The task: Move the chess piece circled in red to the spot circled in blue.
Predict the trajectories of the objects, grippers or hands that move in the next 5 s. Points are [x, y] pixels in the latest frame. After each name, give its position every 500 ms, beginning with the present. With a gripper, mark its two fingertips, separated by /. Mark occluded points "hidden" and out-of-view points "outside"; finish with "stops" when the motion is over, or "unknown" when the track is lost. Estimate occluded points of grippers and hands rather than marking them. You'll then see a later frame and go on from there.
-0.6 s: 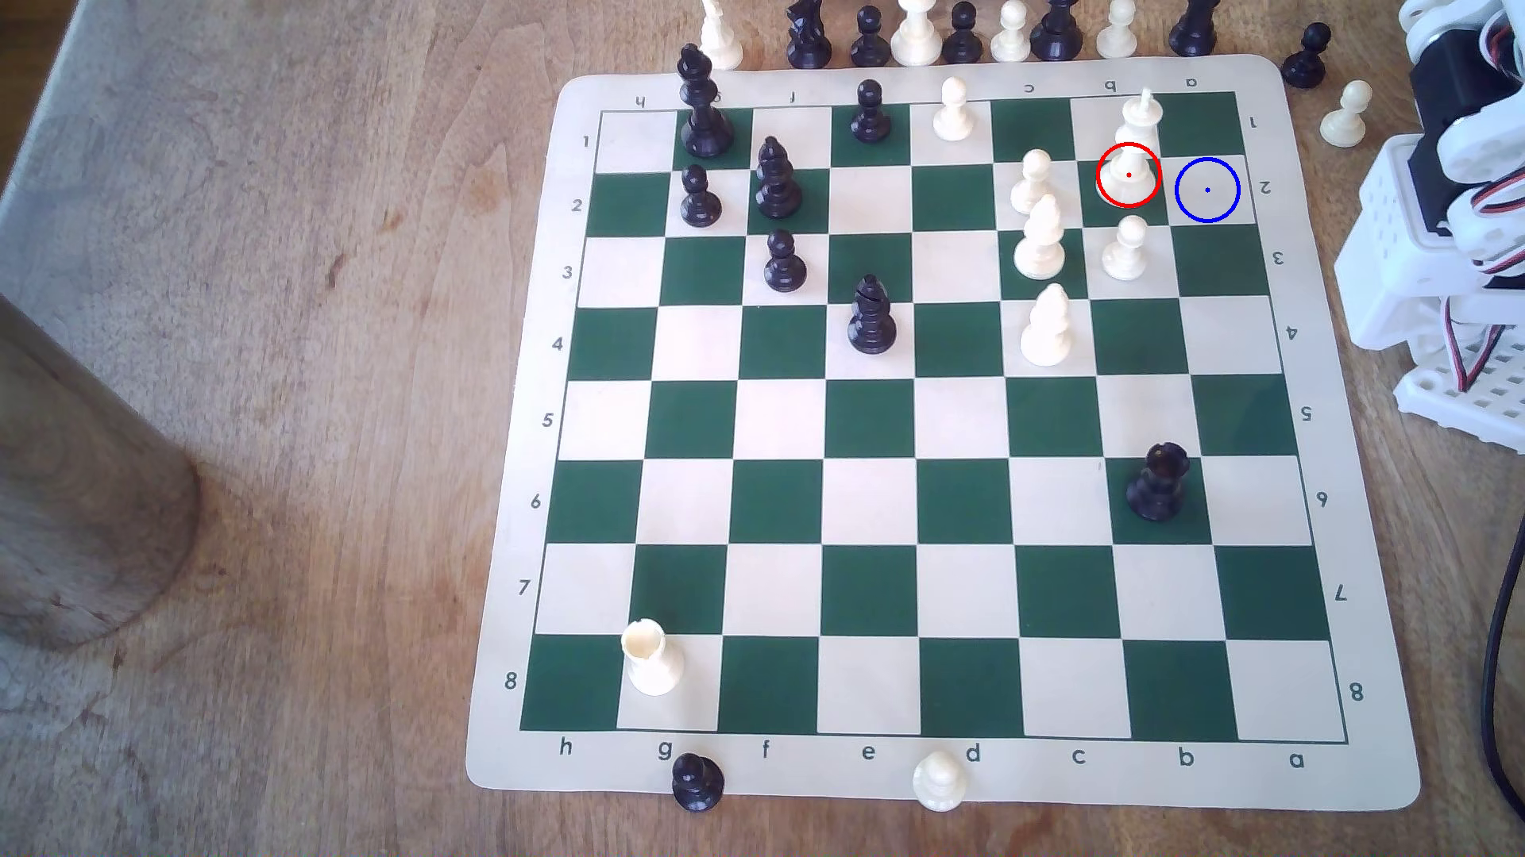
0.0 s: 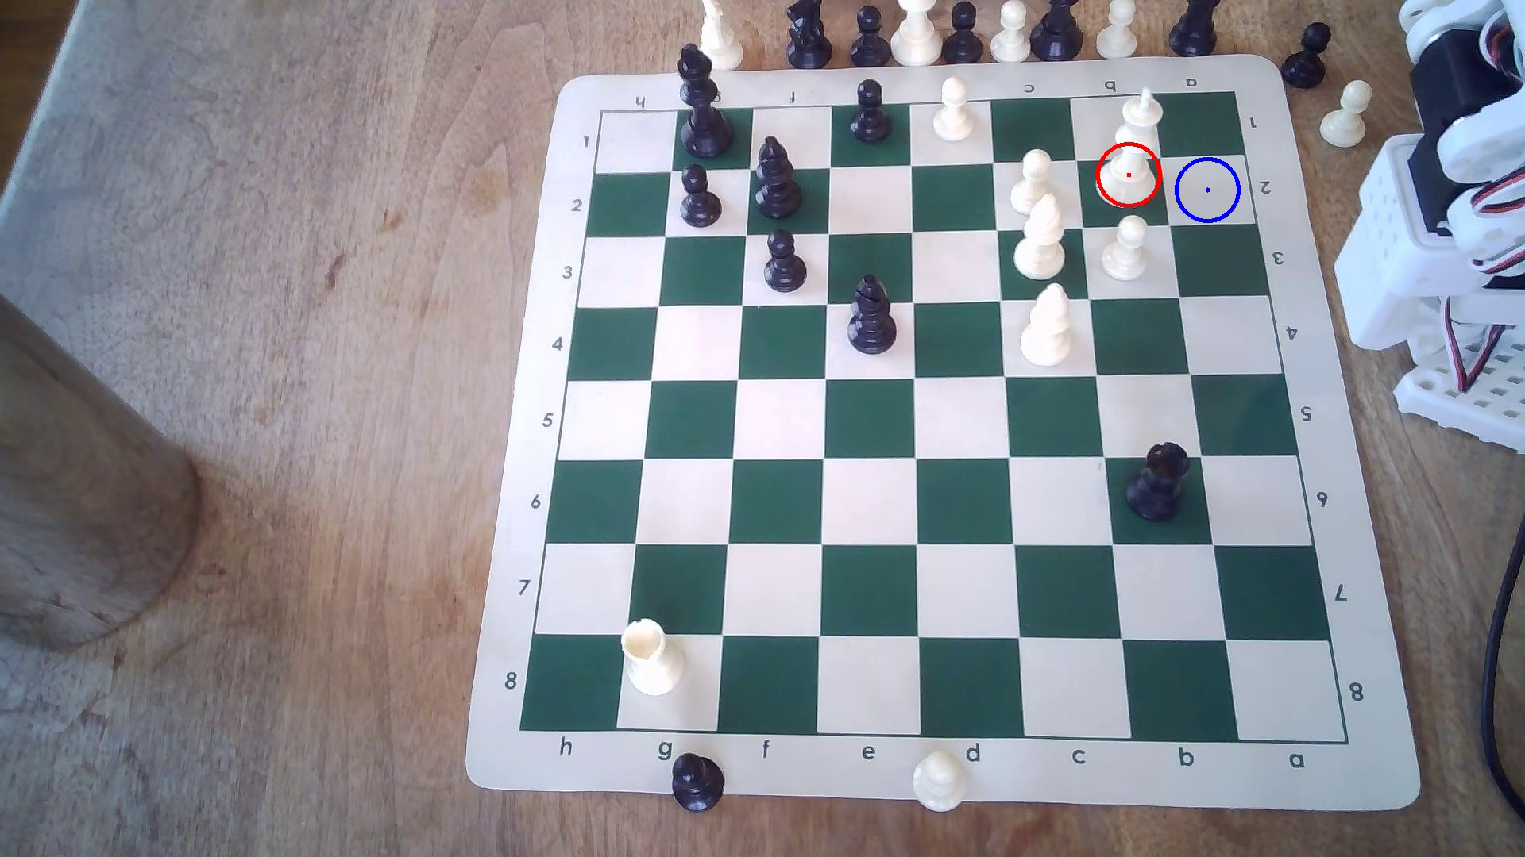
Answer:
white chess king: [1134, 152] [1134, 152] [1134, 152] [1134, 152] [1134, 152] [1134, 152] [1134, 152] [1134, 152] [1137, 144] [1153, 125] [1179, 125]
gripper: outside outside outside [1119, 20]/[1124, 14] [1197, 149]/[1222, 124] [1180, 181]/[1210, 154] [1155, 164]/[1184, 138] [1119, 141]/[1151, 112] [1112, 127]/[1122, 119] [1110, 102]/[1119, 93] [1179, 110]/[1188, 101]

